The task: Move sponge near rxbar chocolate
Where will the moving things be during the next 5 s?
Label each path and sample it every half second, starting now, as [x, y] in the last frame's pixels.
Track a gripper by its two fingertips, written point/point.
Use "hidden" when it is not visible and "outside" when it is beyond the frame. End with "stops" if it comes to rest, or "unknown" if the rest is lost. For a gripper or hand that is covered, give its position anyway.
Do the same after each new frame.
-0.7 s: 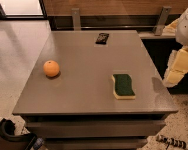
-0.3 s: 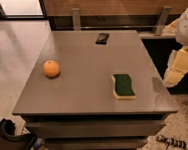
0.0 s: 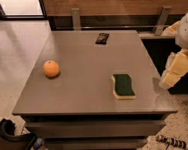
white robot gripper with yellow fingers: [162, 86]/[162, 33] [149, 105]/[166, 53] [137, 108]/[163, 61] [124, 102]/[158, 65] [118, 102]/[155, 69] [116, 104]/[151, 74] [113, 105]/[148, 79] [108, 103]/[142, 78] [107, 101]/[138, 79] [108, 98]/[134, 81] [111, 94]/[128, 82]

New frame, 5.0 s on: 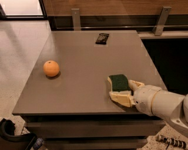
green and yellow sponge: [120, 87] [121, 77] [122, 68] [124, 55] [122, 42] [119, 36] [119, 35] [120, 35] [119, 35] [118, 37] [117, 40]
white robot gripper with yellow fingers: [111, 94]/[128, 82] [113, 85]/[129, 73] [114, 75]/[130, 64] [117, 62]/[132, 52] [116, 47]/[129, 40] [113, 39]/[125, 33] [114, 38]/[125, 33] [114, 37]/[125, 32] [113, 37]/[125, 33] [111, 37]/[125, 33] [107, 38]/[126, 33]

